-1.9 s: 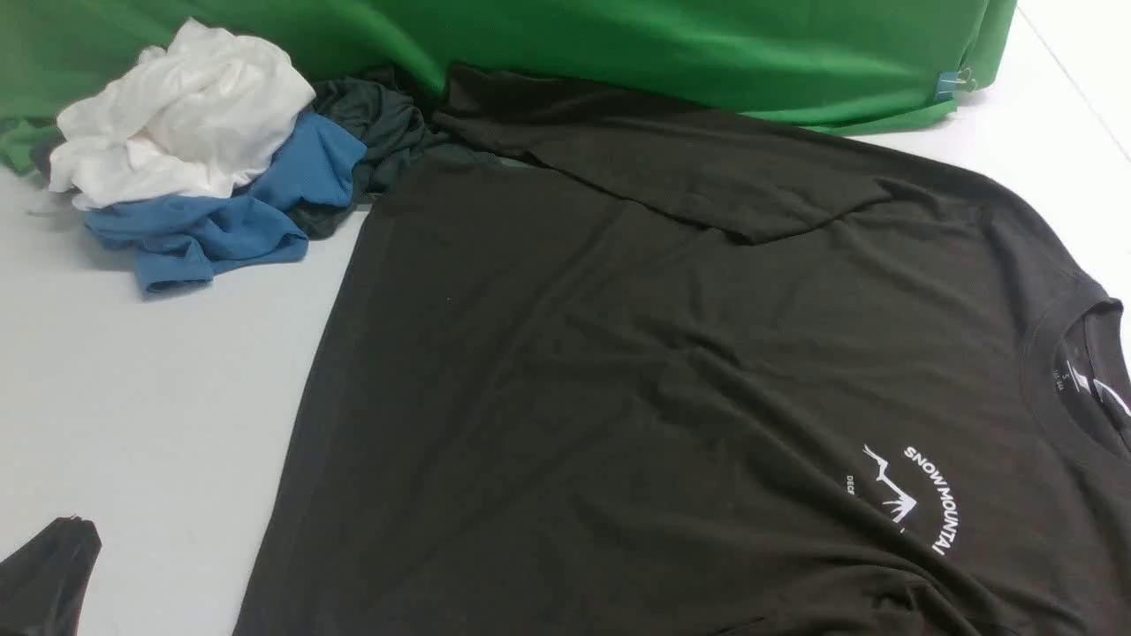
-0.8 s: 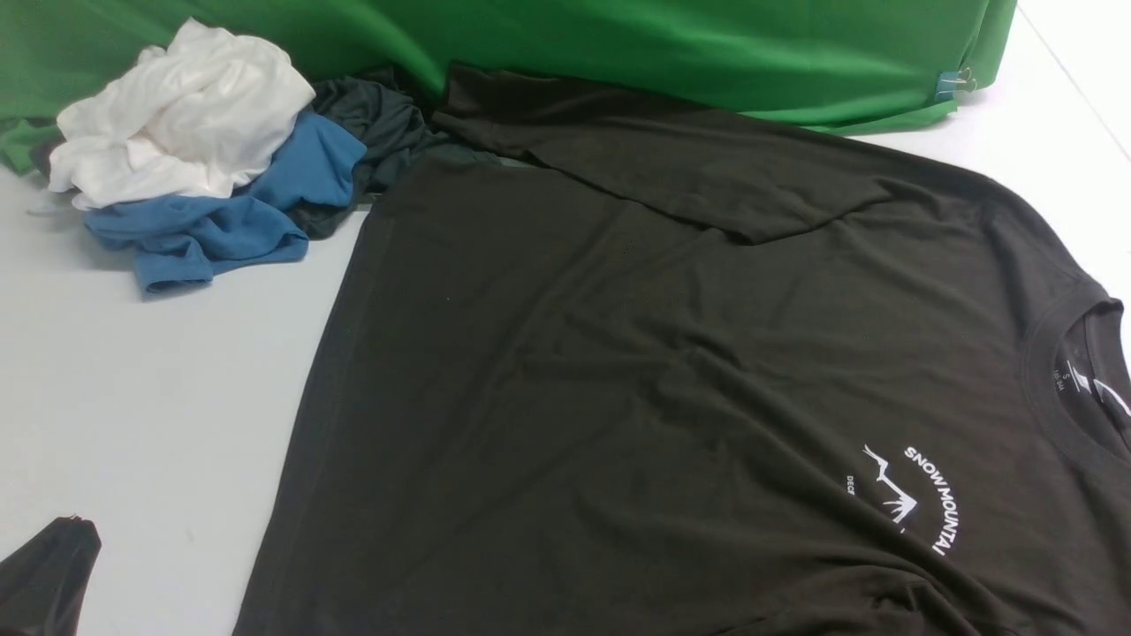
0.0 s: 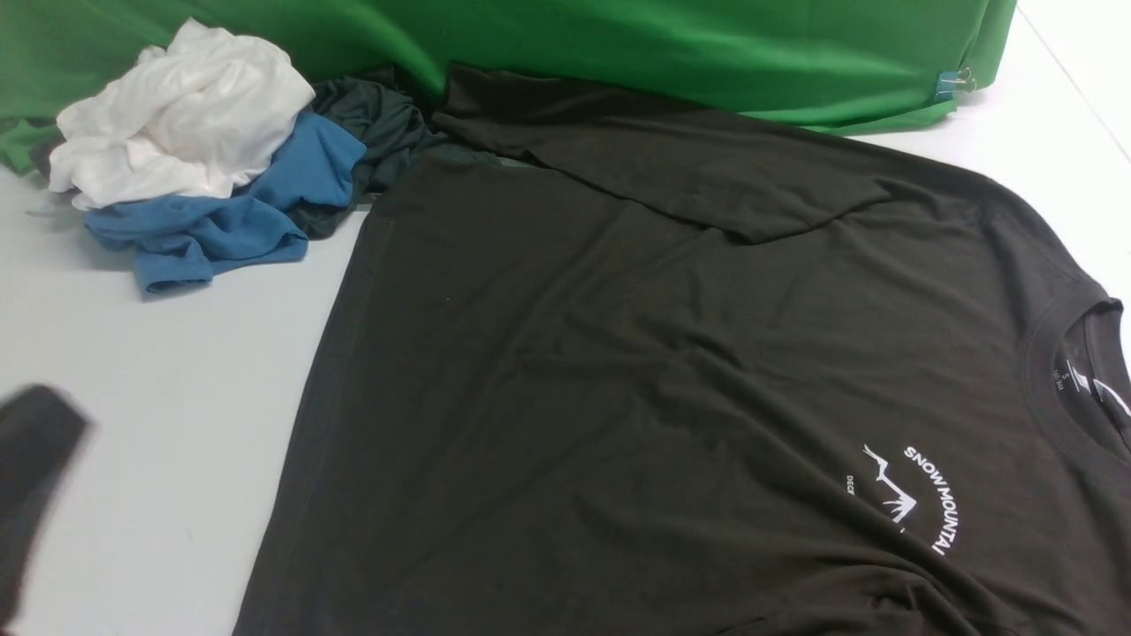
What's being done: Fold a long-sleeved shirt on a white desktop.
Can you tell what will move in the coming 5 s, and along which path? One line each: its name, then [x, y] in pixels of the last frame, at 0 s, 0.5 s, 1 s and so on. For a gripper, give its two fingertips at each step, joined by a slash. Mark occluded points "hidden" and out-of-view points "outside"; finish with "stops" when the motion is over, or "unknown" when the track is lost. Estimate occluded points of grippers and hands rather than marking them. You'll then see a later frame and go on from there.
robot's left gripper: [24, 416]/[28, 417] [358, 556]/[360, 559] outside outside outside outside outside outside outside outside outside
robot's right gripper: outside outside outside outside [1097, 544]/[1105, 513] [1074, 547]/[1087, 512] [1074, 548]/[1088, 509] outside/[972, 598] outside/[946, 611] outside/[819, 587] outside/[754, 602]

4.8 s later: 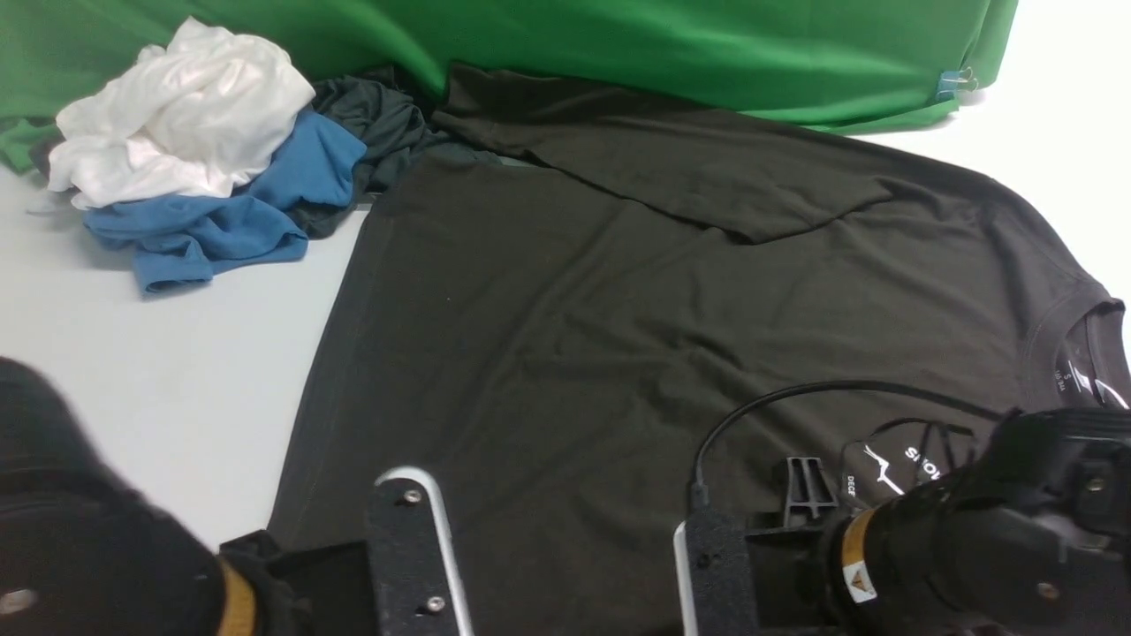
robot's left gripper: outside outside outside outside [327, 628]/[329, 634] [358, 503]/[360, 507] [334, 558]/[337, 563] [340, 501]/[342, 505] [341, 498]/[343, 502] [349, 516]/[351, 520] [394, 493]/[397, 497]
robot's right gripper: outside/[771, 595] outside outside [774, 595]/[774, 590] [788, 508]/[790, 504] [785, 459]/[787, 455] [762, 583]/[775, 527] outside outside outside [734, 539]/[736, 532]

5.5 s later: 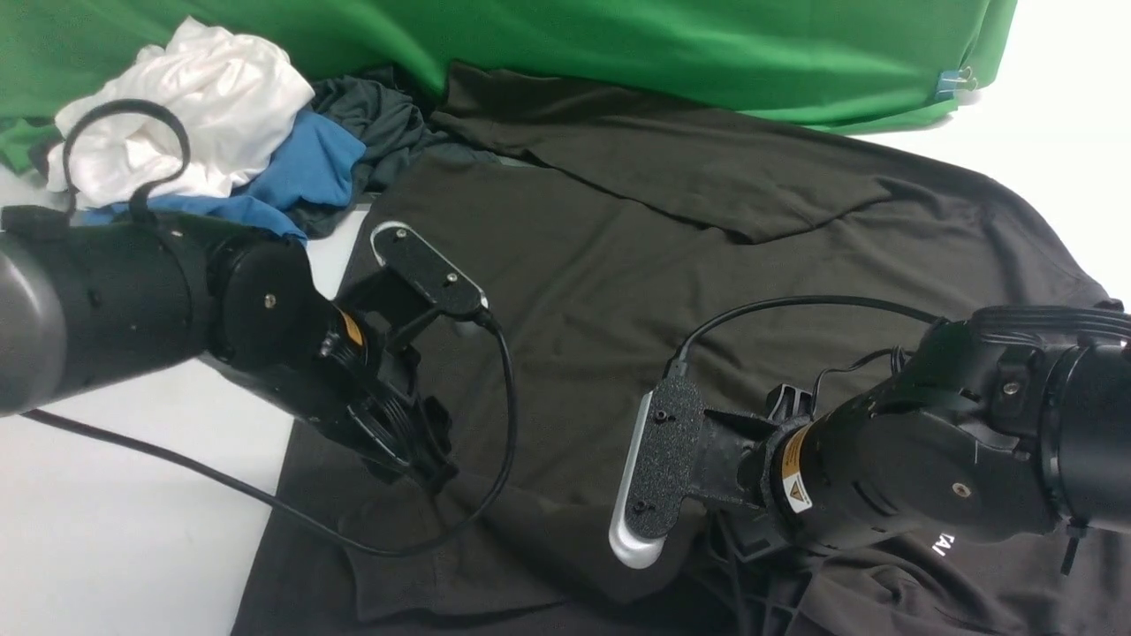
robot's left gripper: [411, 428]/[439, 461] [441, 560]/outside [461, 560]/[468, 627] [436, 567]/[437, 574] [262, 601]/[262, 609] [266, 588]/[266, 596] [277, 575]/[278, 583] [303, 505]/[305, 513] [368, 372]/[370, 378] [396, 314]/[399, 319] [425, 320]/[427, 324]
robot's right gripper: [734, 555]/[736, 548] [734, 554]/[736, 547] [732, 551]/[734, 544] [739, 556]/[741, 548] outside/[784, 596] outside outside outside [861, 525]/[863, 521] [862, 425]/[865, 421] [849, 428]/[863, 412]

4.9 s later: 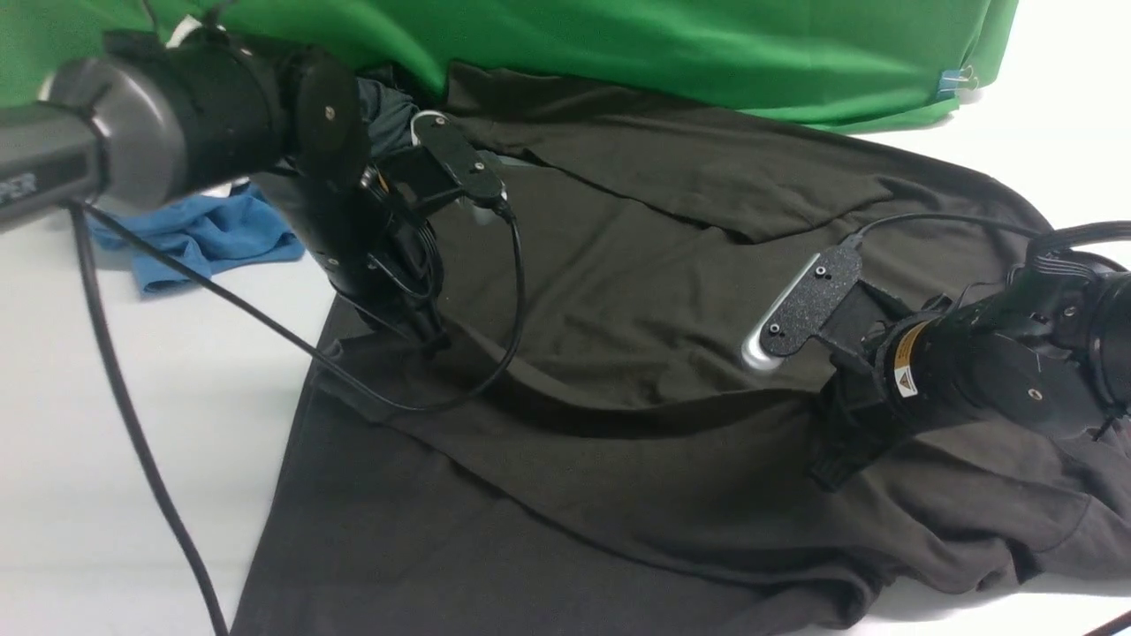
black long-sleeved shirt: [691, 383] [691, 383] [691, 383] [691, 383] [691, 384] [696, 390] [704, 396] [716, 403] stops
robot's left gripper: [419, 326]/[422, 330] [435, 249]/[448, 268] [396, 233]/[421, 257] [377, 504]/[379, 506] [364, 542]/[366, 544] [351, 578]/[353, 580] [342, 561]/[343, 563] [371, 517]/[372, 519] [413, 280]/[415, 282] [394, 189]/[396, 190] [397, 199]/[399, 200]
robot's right gripper: [861, 435]/[868, 426] [858, 423]/[880, 400] [934, 509]/[968, 488] [1080, 531]/outside [1053, 570]/[1125, 587] outside outside outside [971, 174]/[1012, 163] [873, 154]/[926, 132] [862, 205]/[903, 190]

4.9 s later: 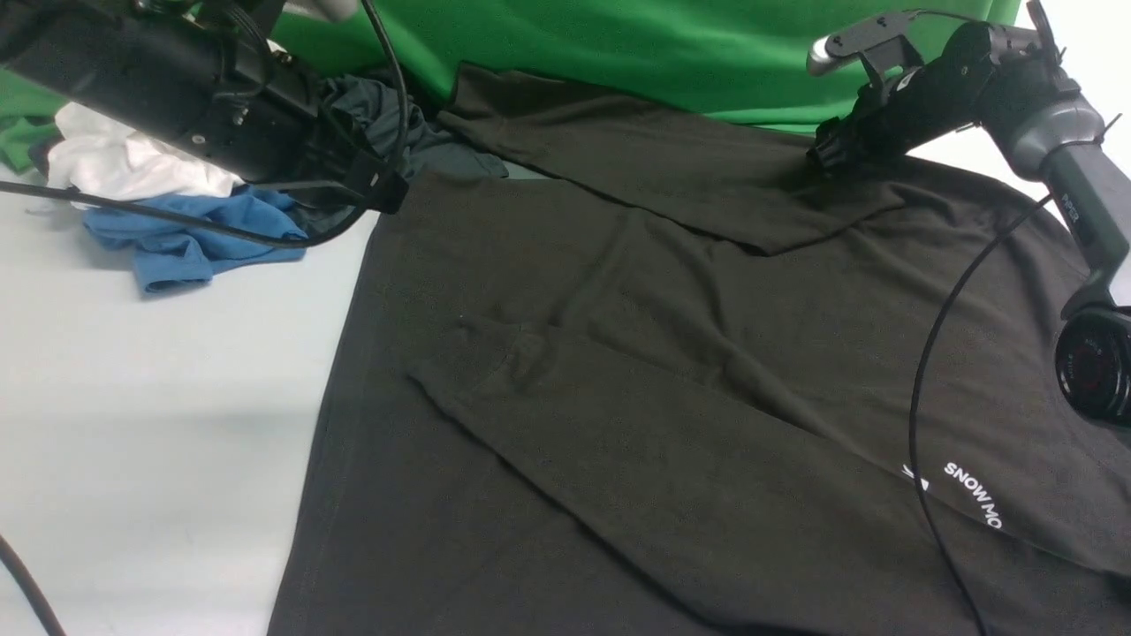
robot's left gripper: [397, 200]/[399, 200] [397, 200]/[399, 201] [389, 169]/[391, 170] [434, 77]/[436, 78] [456, 56]/[498, 78] [473, 82]/[500, 95] [508, 86]/[510, 87] [488, 88]/[489, 90] [473, 73]/[516, 102] [498, 118]/[511, 125] [511, 37]/[517, 43]
robot's right gripper: [861, 202]/[907, 186] [879, 199]/[882, 198] [885, 162]/[887, 161] [839, 161]/[842, 160] [838, 160]/[840, 160] [826, 157]/[829, 157] stops

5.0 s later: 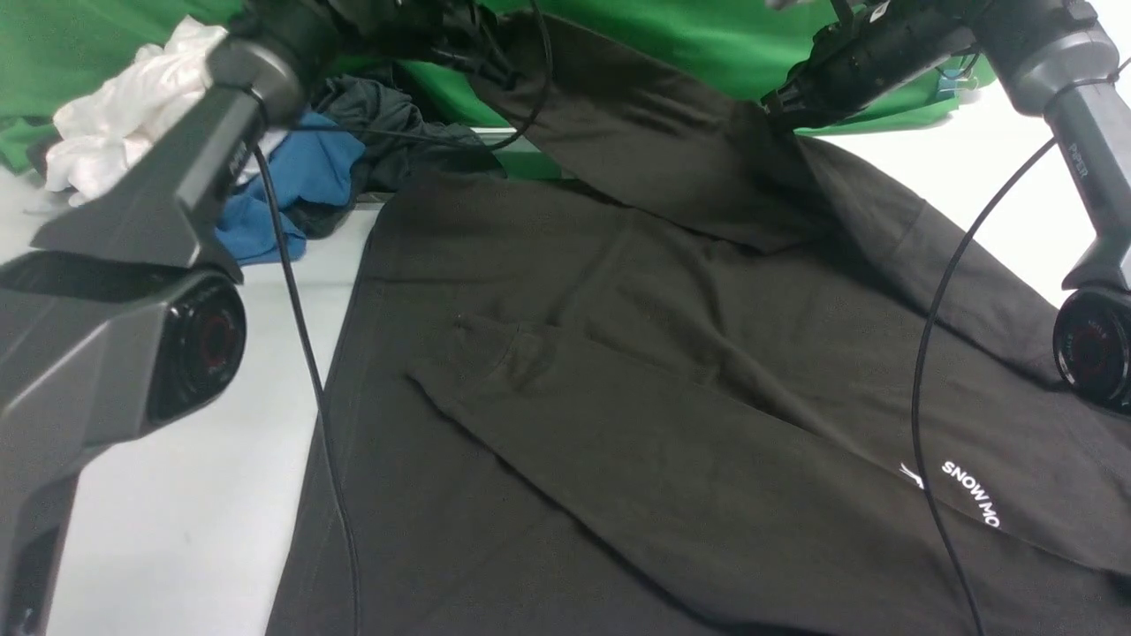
black long-sleeved shirt: [709, 399] [707, 403] [707, 418] [707, 423] stops
robot's left gripper: [511, 37]/[517, 43] [478, 114]/[482, 120] [437, 170]/[440, 177] [429, 150]/[431, 158] [401, 228]/[403, 239] [358, 165]/[370, 247] [406, 181]/[408, 186] [452, 216]/[449, 279] [439, 266]/[438, 268] [415, 329]/[414, 335] [357, 332]/[353, 413]
robot's right gripper: [826, 158]/[829, 157] [838, 150]/[841, 149] [841, 217]/[844, 216] [863, 298]/[866, 297] [867, 345]/[876, 340] [933, 292]/[964, 278] [950, 312]/[975, 305] [911, 306]/[934, 297] [911, 304]/[933, 295] [911, 301]/[932, 293] [925, 306]/[951, 297]

